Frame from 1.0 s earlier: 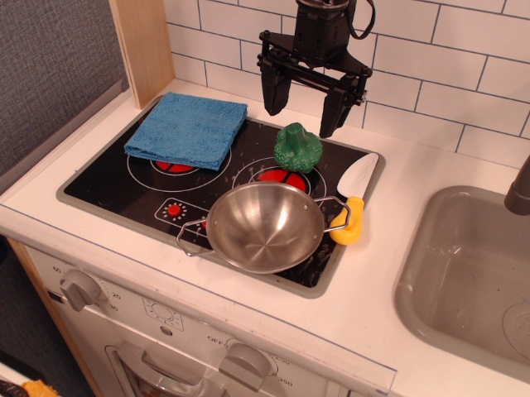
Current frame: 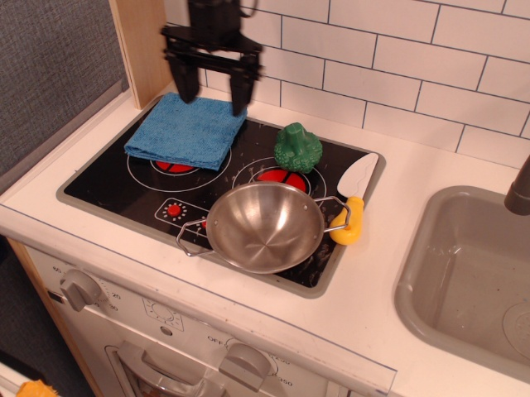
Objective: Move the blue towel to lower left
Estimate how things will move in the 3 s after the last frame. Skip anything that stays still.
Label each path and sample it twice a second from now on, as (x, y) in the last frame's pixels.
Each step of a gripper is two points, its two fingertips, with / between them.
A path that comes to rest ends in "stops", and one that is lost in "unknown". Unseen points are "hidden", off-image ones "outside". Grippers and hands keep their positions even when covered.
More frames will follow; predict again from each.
blue towel: (188, 131) (188, 128) (190, 124) (163, 156) (138, 182) (132, 189) (130, 198)
black robot gripper: (187, 103)/(238, 115) (179, 124)/(223, 138) (180, 127)/(222, 142) (151, 157)/(192, 173) (124, 182)/(166, 200) (117, 184)/(161, 203) (116, 169)/(162, 191)

